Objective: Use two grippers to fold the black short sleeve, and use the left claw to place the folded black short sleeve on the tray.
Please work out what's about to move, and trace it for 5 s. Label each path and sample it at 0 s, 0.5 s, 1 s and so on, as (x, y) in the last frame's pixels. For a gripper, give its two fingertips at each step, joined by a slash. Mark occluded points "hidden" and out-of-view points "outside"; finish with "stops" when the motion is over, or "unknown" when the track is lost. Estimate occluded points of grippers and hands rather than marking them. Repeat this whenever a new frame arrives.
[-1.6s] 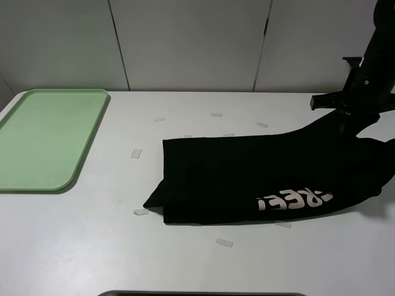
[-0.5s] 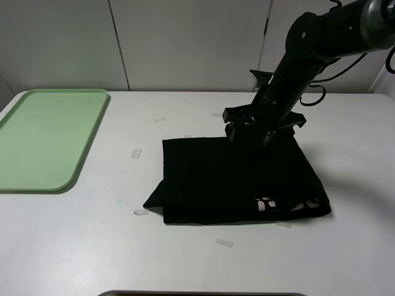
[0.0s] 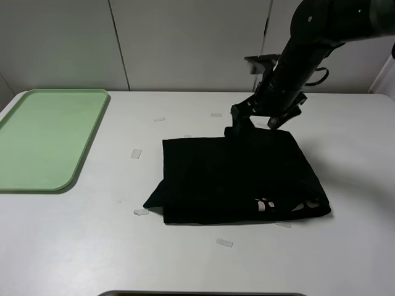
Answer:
right gripper: (238, 134)/(272, 128) (234, 150)/(271, 146) (230, 165)/(270, 164) (227, 172)/(270, 173) (249, 134)/(298, 130) outside outside outside outside outside outside

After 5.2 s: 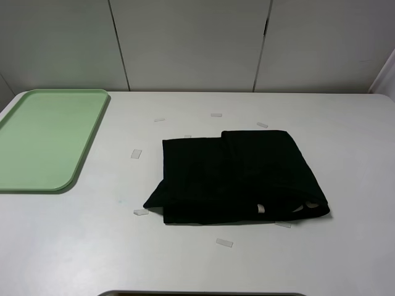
left gripper: outside outside outside outside outside outside outside (69, 112)/(25, 127) (103, 128)/(61, 143) (120, 142)/(82, 157) (124, 153)/(88, 171)

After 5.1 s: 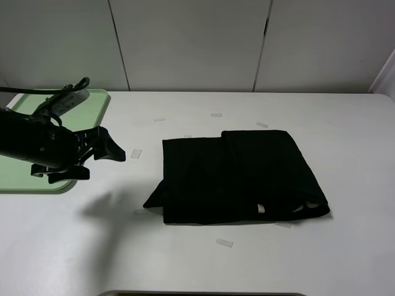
black short-sleeve shirt: (239, 178) (239, 178) (239, 178) (239, 178) (239, 178) (233, 178) (204, 178) (156, 177) (158, 173) (174, 165) (187, 159)
left gripper: (125, 156)/(90, 175) (144, 160)/(112, 175) (173, 159)/(144, 175) (187, 159)/(161, 174) (185, 169)/(173, 175) (177, 171)/(171, 175) (152, 167)/(148, 170) (116, 157)/(112, 160) (130, 142)/(126, 145) (161, 125)/(157, 128) (189, 128)/(185, 131)

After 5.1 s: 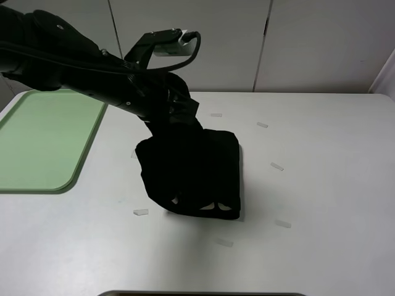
black short-sleeve shirt: (189, 158) (197, 165) (204, 165) (205, 167) (205, 167) (204, 166) (204, 164) stops
left gripper: (194, 129)/(189, 131) (224, 157)/(220, 159) (235, 162)/(230, 163) (233, 179)/(228, 178) (238, 174)/(224, 169) (246, 159)/(219, 151) (262, 130)/(216, 122) (244, 107)/(195, 101) (179, 94)/(146, 91) (174, 99)/(143, 94) (185, 130)/(161, 114)

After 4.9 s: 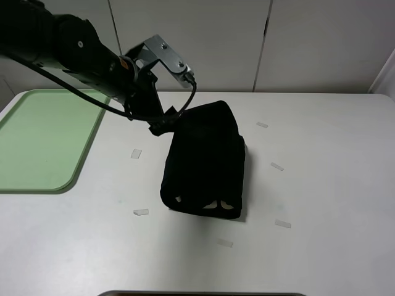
left gripper: (178, 116)/(150, 104) (207, 164)/(193, 138) (230, 172)/(215, 143) (239, 172)/(216, 148) (248, 165)/(217, 146) (259, 136)/(219, 128) (259, 142)/(220, 128) (256, 138)/(217, 122) (255, 113)/(210, 101) (239, 88)/(185, 81) (191, 115)/(143, 115)

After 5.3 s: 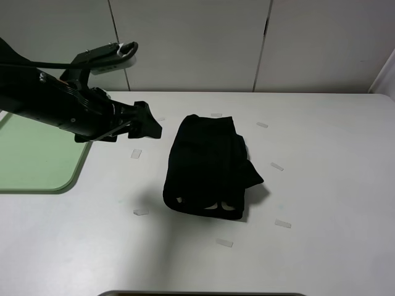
black short-sleeve shirt: (208, 168) (208, 168) (208, 168) (208, 168) (208, 168) (208, 168) (208, 168) (208, 168) (204, 169) (183, 161) (152, 146)
left gripper: (160, 133)/(116, 137) (169, 143)/(133, 141) (165, 139)/(126, 144) (169, 144)/(130, 154) (175, 152)/(138, 165) (187, 153)/(154, 165) (199, 155)/(170, 164) (211, 157)/(186, 164) (207, 161)/(193, 165) (184, 157)/(178, 157) (149, 144)/(144, 144)

